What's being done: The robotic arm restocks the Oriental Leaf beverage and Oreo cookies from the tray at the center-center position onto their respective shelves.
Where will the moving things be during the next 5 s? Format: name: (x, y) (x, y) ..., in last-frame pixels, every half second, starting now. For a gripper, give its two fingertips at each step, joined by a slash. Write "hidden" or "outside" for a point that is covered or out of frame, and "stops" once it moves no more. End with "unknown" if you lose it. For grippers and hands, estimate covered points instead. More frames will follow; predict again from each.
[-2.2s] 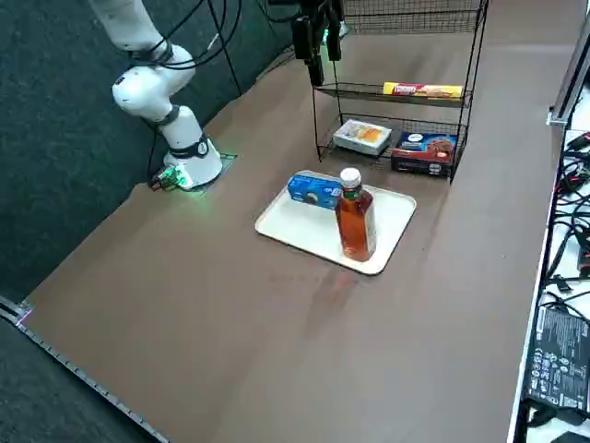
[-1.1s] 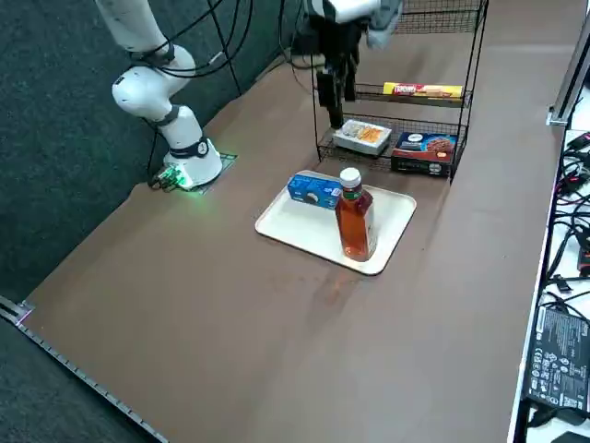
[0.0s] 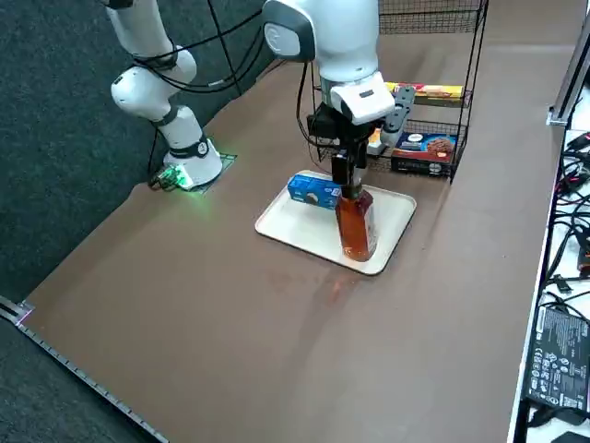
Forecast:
amber tea bottle with white cap: (355, 219) (355, 219) (355, 219) (355, 219) (355, 219) (358, 199) (361, 180) (363, 158) (365, 124) (367, 90) (362, 77)
gripper: (347, 193)/(360, 165) (347, 202)/(361, 175) (345, 207)/(358, 179) (344, 208)/(357, 181) (346, 206)/(357, 185) (347, 202)/(356, 186) (347, 188)/(358, 171) (352, 144)/(363, 125) (351, 106)/(362, 83) (348, 85)/(359, 59) (343, 75)/(354, 48)

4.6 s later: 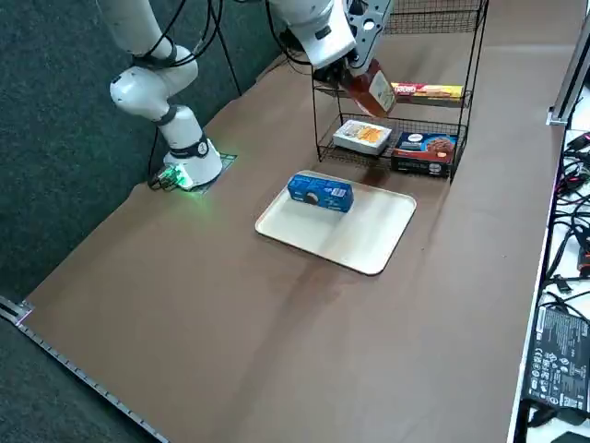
amber tea bottle with white cap: (367, 84) (361, 76) (355, 68) (349, 62) (349, 63) (351, 65) (353, 68) (356, 70) (357, 72) stops
gripper: (347, 83)/(358, 56) (343, 76)/(352, 49) (338, 80)/(345, 54) (336, 66)/(341, 39) (336, 68)/(341, 42) (338, 72)/(343, 47) (341, 74)/(346, 50) (344, 75)/(350, 52) (346, 74)/(350, 51) (346, 79)/(351, 56) (347, 80)/(351, 58)

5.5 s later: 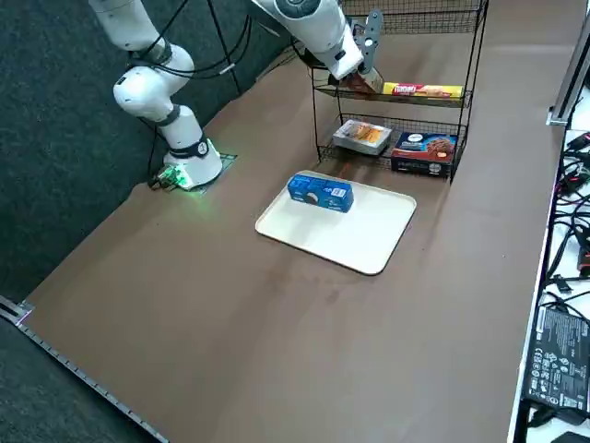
gripper: (348, 81)/(352, 59) (348, 83)/(354, 49) (350, 81)/(357, 44) (353, 83)/(360, 45) (347, 100)/(356, 63) (330, 135)/(341, 103) (325, 171)/(337, 143) (320, 187)/(333, 162) (323, 191)/(337, 168) (320, 194)/(335, 172) (318, 198)/(332, 176)

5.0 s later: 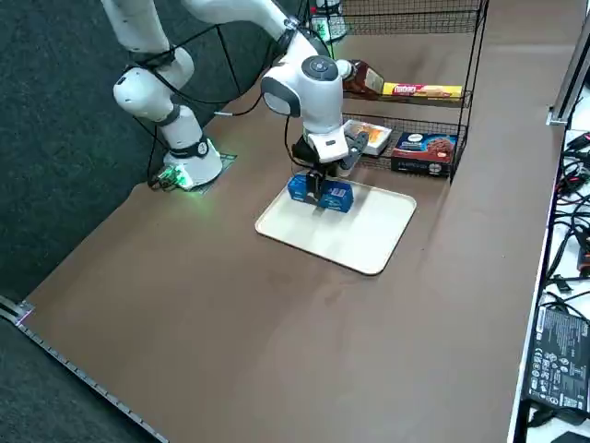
blue Oreo cookie box: (320, 192) (320, 192) (320, 193) (321, 194) (327, 170) (337, 134) (347, 98) (361, 59) (377, 20) (384, 0) hidden
gripper: (318, 198)/(332, 176) (316, 201)/(330, 179) (312, 203)/(326, 182) (312, 204)/(322, 188) (321, 203)/(330, 189) (332, 179)/(343, 163) (337, 123)/(349, 106) (350, 63)/(363, 43) (369, 12)/outside outside outside

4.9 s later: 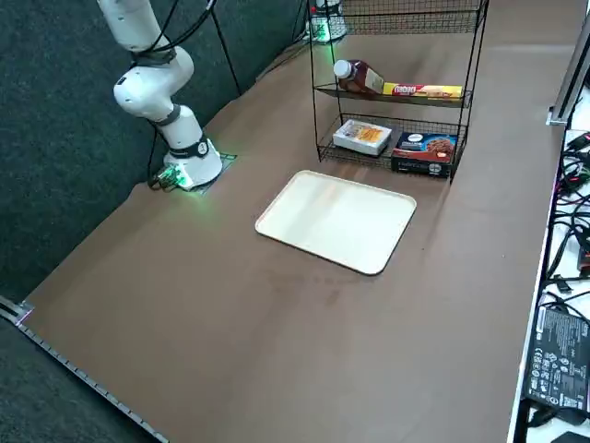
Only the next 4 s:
blue Oreo cookie box: hidden hidden hidden (382, 2) (379, 13) stops
gripper: outside outside outside (369, 4)/outside (368, 6)/outside (369, 8)/outside (359, 20)/outside (345, 37)/(362, 16) (329, 51)/(347, 31)

